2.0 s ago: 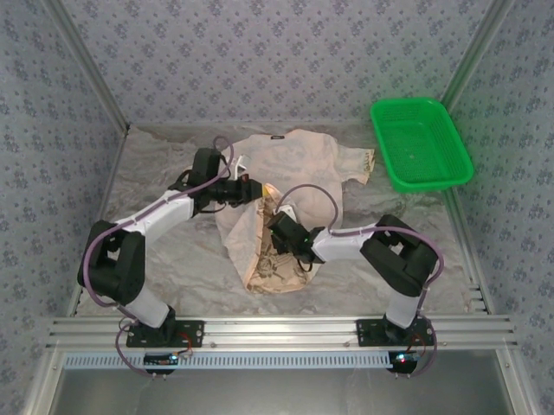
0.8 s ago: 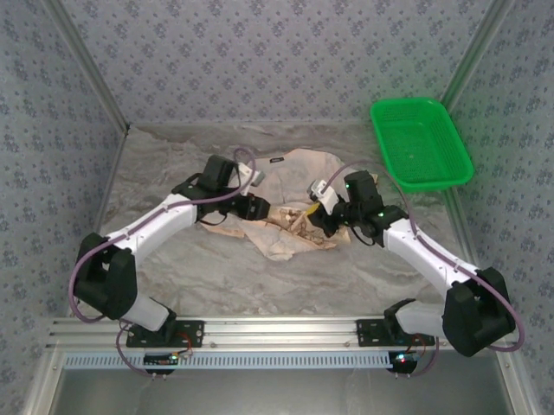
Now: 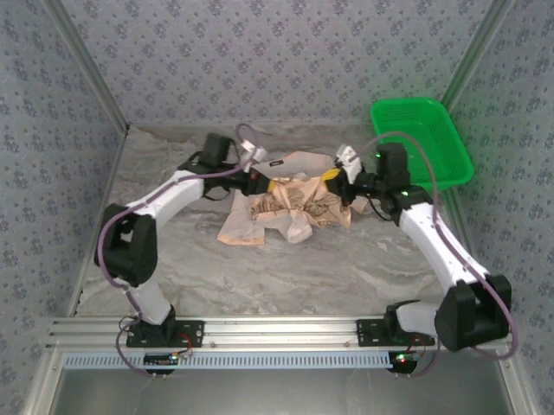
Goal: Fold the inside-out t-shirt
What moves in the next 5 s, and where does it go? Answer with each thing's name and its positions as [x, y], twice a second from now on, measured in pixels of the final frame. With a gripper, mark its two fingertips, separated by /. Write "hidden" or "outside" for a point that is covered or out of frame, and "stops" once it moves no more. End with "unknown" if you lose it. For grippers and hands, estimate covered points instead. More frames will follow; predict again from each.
peach patterned t-shirt: [289, 196] [284, 214] [281, 214] [279, 210] [271, 195] [274, 215] [273, 216] [266, 210] [262, 216] [265, 224] [266, 222]
robot's left gripper: [275, 186]/[275, 186] [230, 212]/[233, 211] [250, 218]/[260, 218] [251, 212]/[251, 212] [213, 194]/[215, 193] [231, 199]/[241, 196] [246, 212]/[264, 214] [234, 178]/[234, 178] [228, 215]/[238, 211] [246, 218]/[260, 215] [237, 189]/[237, 189]
robot's right gripper: [322, 179]/[322, 178] [341, 210]/[344, 207] [293, 229]/[296, 214] [287, 224]/[287, 224] [310, 205]/[310, 204] [295, 220]/[296, 207] [286, 229]/[288, 219] [297, 198]/[297, 197] [301, 227]/[305, 215] [273, 213]/[277, 206] [301, 171]/[302, 170]

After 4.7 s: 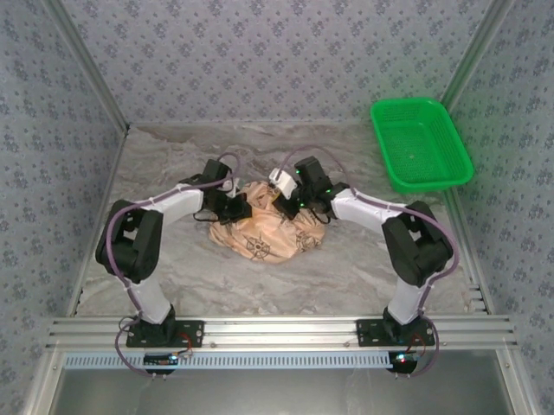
peach patterned t-shirt: [266, 224] [266, 220] [266, 216] [265, 199] [265, 194] [263, 209] [263, 209] [263, 214] stops
robot's left gripper: [252, 217]/[252, 217] [235, 230]/[241, 228] [243, 213]/[257, 212] [255, 218]/[255, 218] [232, 201]/[247, 203] [250, 203]/[265, 209] [260, 204]/[267, 207] [264, 193]/[264, 193] [268, 206]/[269, 206] [262, 207]/[263, 206] [251, 210]/[257, 207]
robot's right gripper: [273, 202]/[274, 201] [306, 209]/[307, 208] [292, 216]/[296, 204] [290, 209]/[290, 208] [312, 191]/[312, 190] [305, 202]/[306, 201] [303, 180]/[303, 179] [298, 226]/[307, 213] [286, 230]/[298, 222] [274, 243]/[290, 232] [299, 218]/[300, 217]

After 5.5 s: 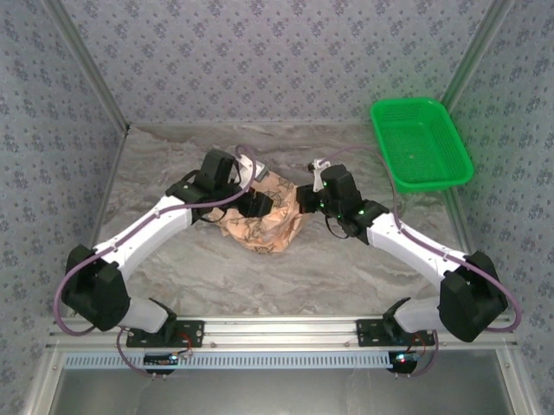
robot's left gripper: [262, 198]/[273, 204] [270, 215]/[277, 218] [269, 222]/[282, 227] [272, 228]/[272, 228] [257, 194]/[266, 195] [266, 224]/[278, 229] [258, 218]/[271, 222] [259, 211]/[268, 214] [264, 220]/[264, 220] [287, 215]/[288, 215] [268, 216]/[272, 216]
robot's right gripper: [298, 191]/[298, 191] [312, 213]/[324, 212] [302, 237]/[315, 243] [306, 235]/[318, 240] [308, 228]/[321, 229] [305, 219]/[306, 219] [293, 214]/[293, 214] [292, 215]/[292, 215] [291, 216]/[291, 216] [309, 208]/[310, 208] [303, 220]/[308, 220]

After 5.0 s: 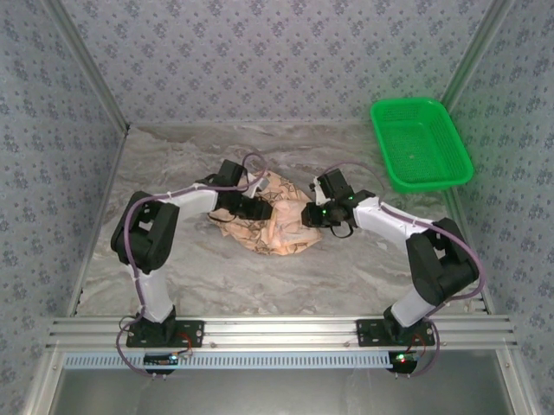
peach patterned t-shirt: [266, 215] [266, 215] [266, 215] [266, 215] [266, 215] [266, 215] [266, 209] [273, 186] [290, 167] [283, 156] [280, 94]
robot's left gripper: [269, 216]/[273, 216] [262, 210]/[266, 210] [268, 226]/[284, 225] [262, 233]/[276, 232] [267, 230]/[277, 230] [259, 234]/[264, 234] [264, 226]/[264, 226] [252, 153]/[252, 153] [242, 144]/[244, 145] [239, 76]/[239, 76] [232, 71]/[232, 71]
robot's right gripper: [304, 220]/[308, 220] [287, 226]/[297, 224] [301, 223]/[313, 222] [305, 222]/[315, 222] [306, 222]/[314, 222] [306, 222]/[314, 222] [314, 219]/[314, 219] [326, 139]/[327, 139] [349, 118]/[350, 118] [332, 76]/[333, 76] [332, 44]/[333, 45]

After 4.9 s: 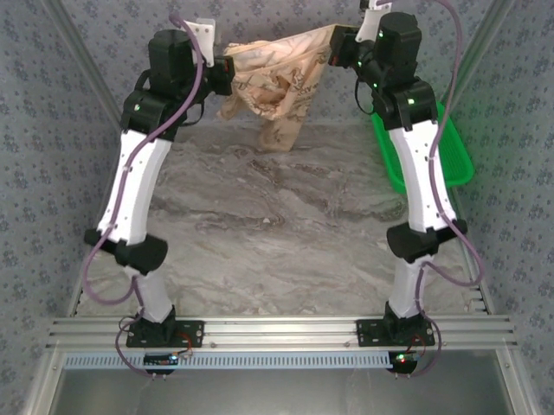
peach patterned t-shirt: [279, 81] [288, 147] [285, 135] [279, 114] [276, 156] [277, 167] [278, 179] [279, 190] [280, 204] [280, 210] [280, 210]
robot's left gripper: [230, 62]/[230, 62] [233, 94]/[234, 94] [243, 77]/[243, 77] [234, 57]/[234, 57] [239, 233]/[251, 238] [235, 212]/[252, 214] [260, 205]/[272, 206] [259, 219]/[259, 219] [252, 238]/[260, 239] [280, 235]/[291, 240] [278, 219]/[278, 219]
robot's right gripper: [337, 29]/[337, 29] [350, 78]/[350, 78] [344, 60]/[345, 60] [348, 36]/[348, 36] [308, 232]/[314, 230] [303, 218]/[316, 216] [288, 207]/[292, 207] [306, 214]/[306, 214] [312, 228]/[322, 227] [306, 241]/[313, 240] [284, 239]/[292, 237]

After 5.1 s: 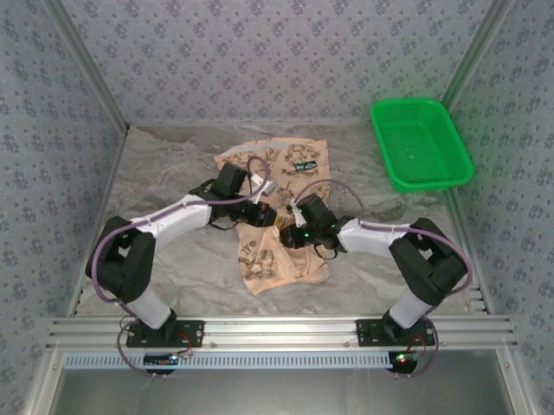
robot's left gripper: [278, 221]/[278, 221] [260, 222]/[260, 222] [263, 233]/[271, 234] [274, 226]/[282, 230] [276, 223]/[284, 226] [276, 222]/[284, 225] [280, 228]/[286, 232] [286, 245]/[286, 246] [287, 250]/[287, 250] [278, 241]/[278, 241] [275, 235]/[281, 239]
robot's right gripper: [284, 237]/[291, 235] [299, 239]/[300, 238] [305, 244]/[311, 241] [284, 241]/[290, 237] [293, 231]/[300, 229] [288, 222]/[289, 222] [288, 218]/[288, 218] [308, 230]/[318, 231] [300, 246]/[310, 242] [323, 232]/[323, 232] [316, 239]/[323, 238]

